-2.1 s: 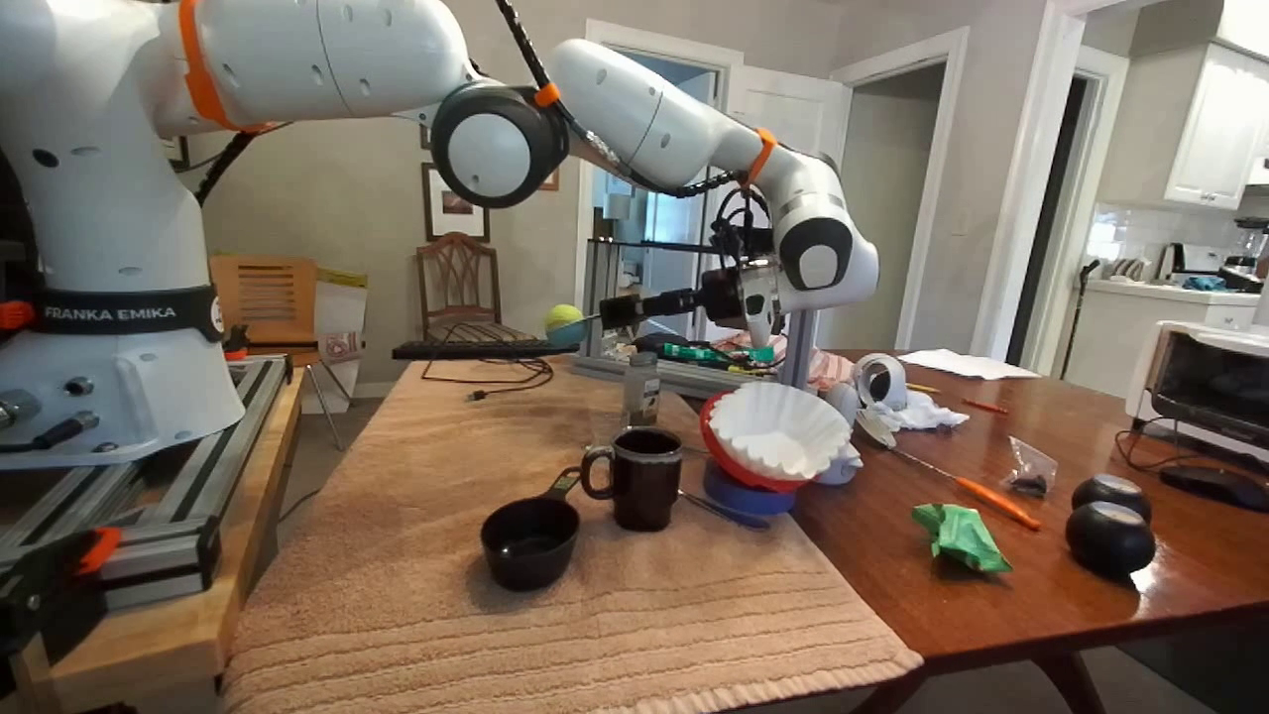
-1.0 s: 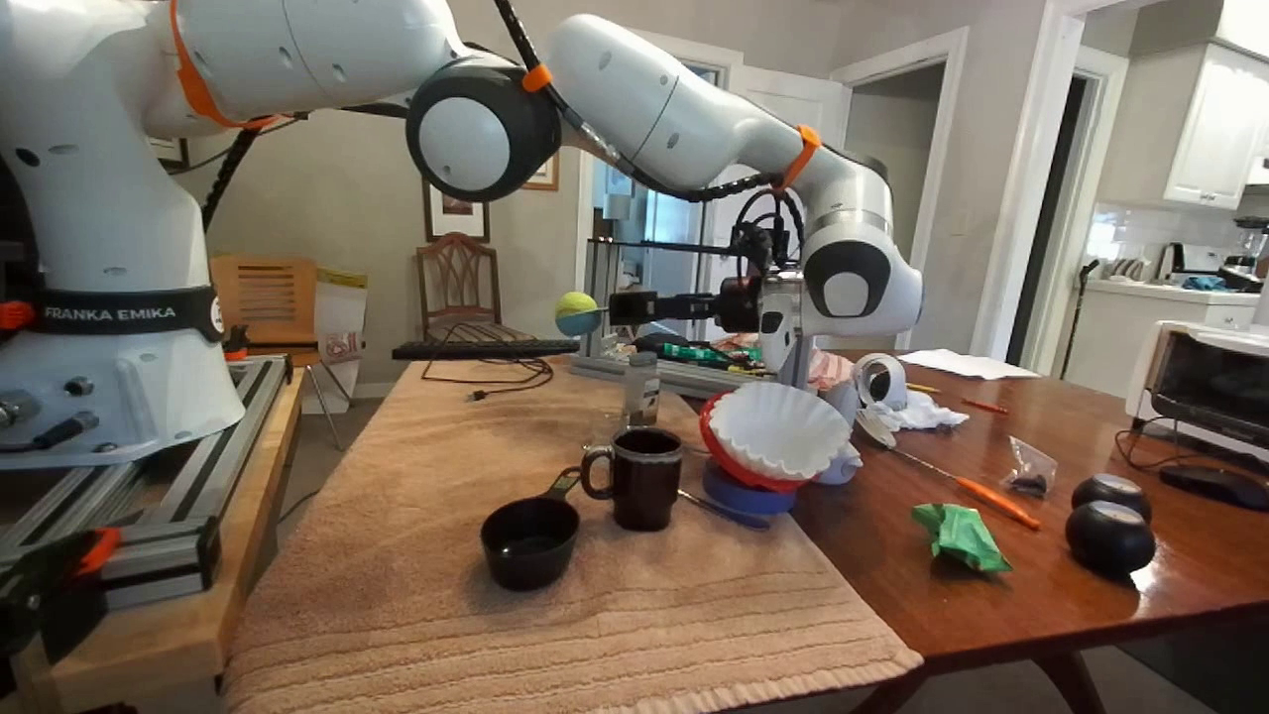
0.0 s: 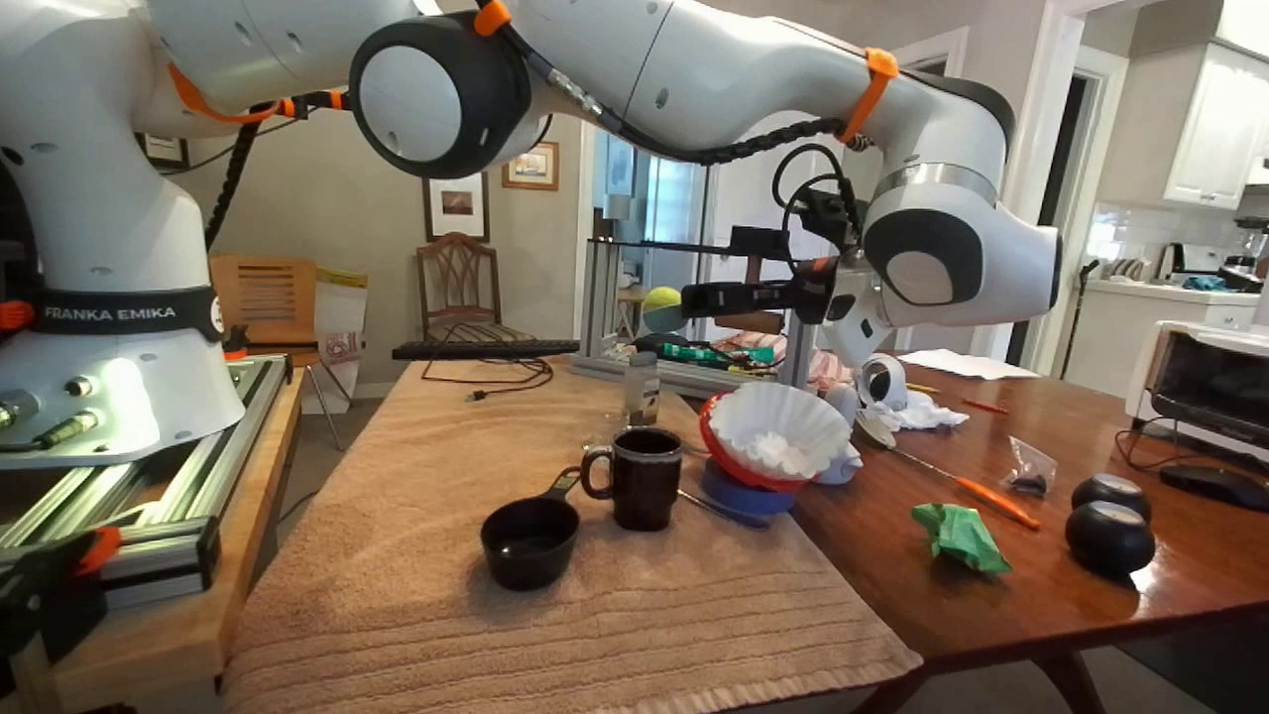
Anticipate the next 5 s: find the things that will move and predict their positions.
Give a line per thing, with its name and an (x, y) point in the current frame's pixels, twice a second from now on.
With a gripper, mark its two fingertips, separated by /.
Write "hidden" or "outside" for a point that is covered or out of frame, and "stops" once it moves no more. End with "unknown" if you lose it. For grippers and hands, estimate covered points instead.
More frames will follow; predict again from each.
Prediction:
yellow tennis ball: (664, 307) (651, 350) (637, 359) (646, 362) (646, 372) (647, 378) (651, 381) (654, 382) (661, 347) (718, 325) (809, 321)
blue serving spoon: (682, 313) (669, 354) (656, 363) (666, 366) (666, 375) (667, 380) (671, 383) (674, 382) (681, 353) (735, 336) (821, 333)
gripper: (708, 305)/(727, 304) (698, 343)/(718, 344) (690, 352)/(711, 353) (701, 351)/(723, 352) (703, 358)/(725, 360) (705, 361)/(727, 363) (707, 363)/(729, 366) (711, 363)/(734, 366) (709, 345)/(734, 350) (737, 314)/(765, 323) (827, 335)/(860, 347)

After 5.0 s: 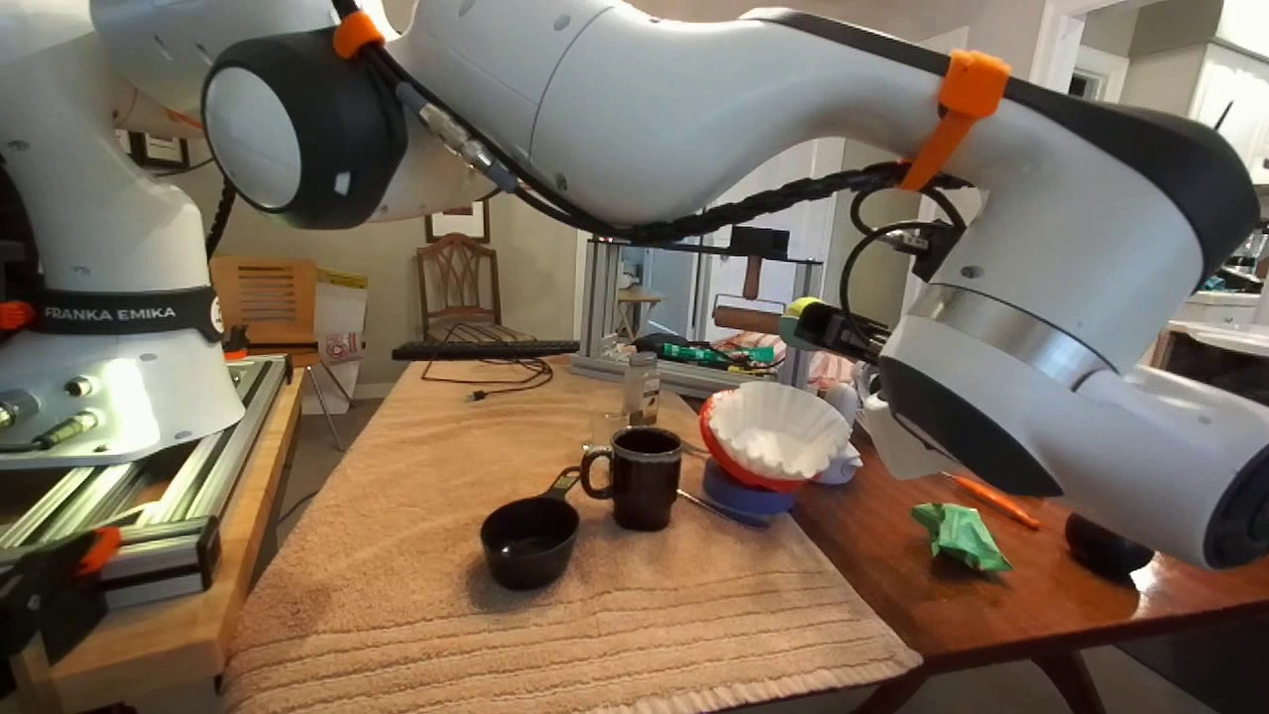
yellow tennis ball: (809, 321) (839, 317) (869, 314) (899, 346) (888, 385) (873, 413) (854, 416) (845, 405) (863, 370) (868, 344) (863, 350)
blue serving spoon: (821, 333) (852, 327) (885, 321) (917, 348) (908, 385) (894, 409) (876, 413) (867, 401) (884, 363) (889, 336) (885, 342)
gripper: (827, 335)/(860, 347) (851, 327)/(887, 338) (891, 310)/(935, 320) (932, 321)/(982, 330) (926, 350)/(976, 360) (915, 373)/(966, 386) (891, 370)/(940, 383) (888, 359)/(936, 368) (909, 314)/(957, 319) (914, 280)/(962, 283) (909, 289)/(954, 292)

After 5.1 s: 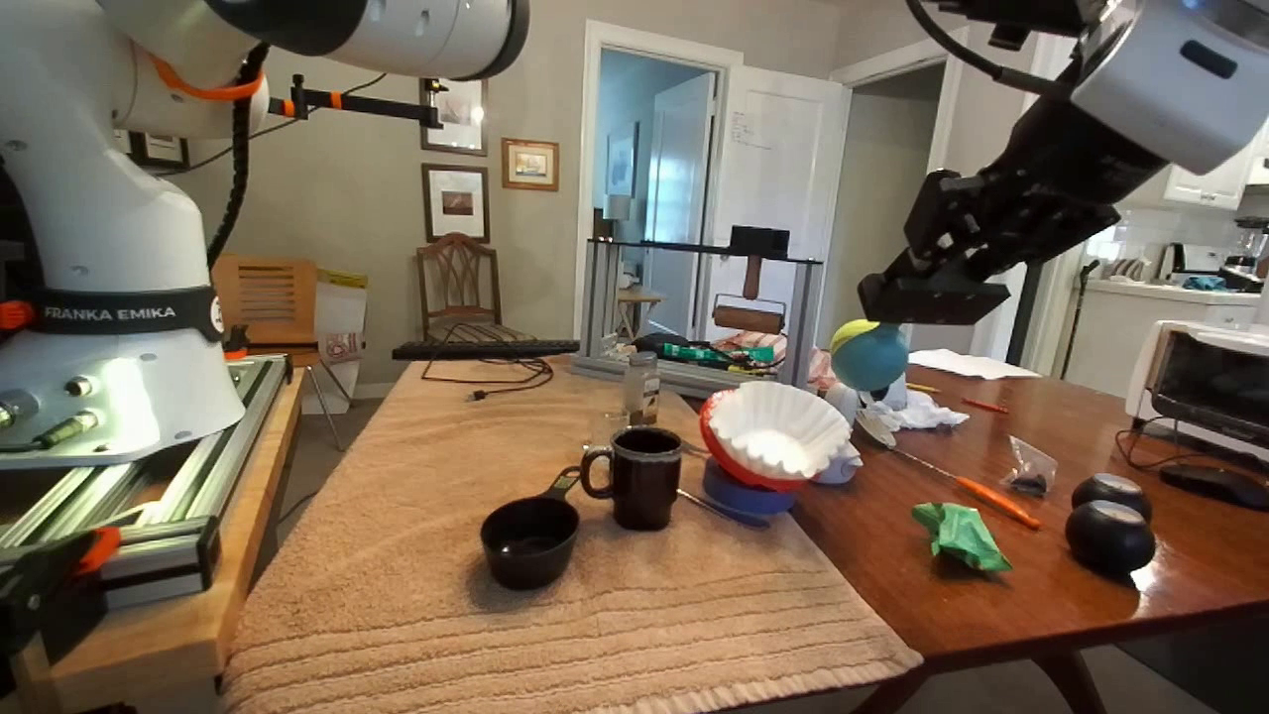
yellow tennis ball: (863, 351) (863, 364) (863, 377) (854, 335) (822, 269) (813, 256) (815, 264) (870, 285) (885, 320) (845, 422) hidden
blue serving spoon: (884, 343) (886, 355) (888, 366) (878, 322) (846, 255) (837, 242) (837, 250) (894, 269) (921, 289) (941, 302) (935, 303)
white paper coffee filter: (779, 430) (779, 430) (779, 430) (779, 430) (779, 430) (779, 430) (779, 430) (779, 430) (779, 430) (788, 438) (985, 552)
gripper: (906, 291)/(952, 295) (902, 319)/(945, 322) (910, 320)/(950, 320) (907, 248)/(941, 247) (874, 168)/(902, 171) (864, 163)/(889, 164) (864, 178)/(887, 178) (913, 196)/(936, 192) (941, 210)/(962, 208) (958, 216)/(975, 216) (953, 217)/(967, 217)

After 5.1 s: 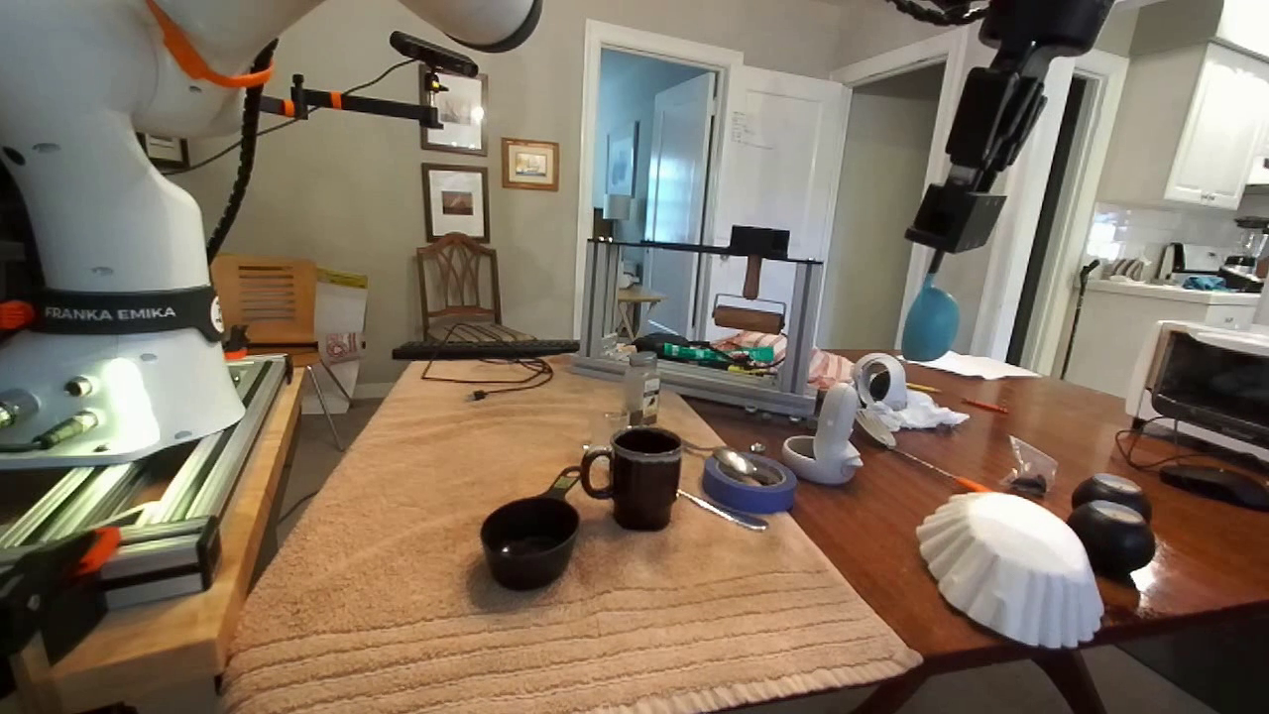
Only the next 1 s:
blue serving spoon: (934, 303) (904, 299) (878, 296)
gripper: (951, 217)/(966, 217) (905, 215)/(918, 215) (902, 215)/(916, 215)

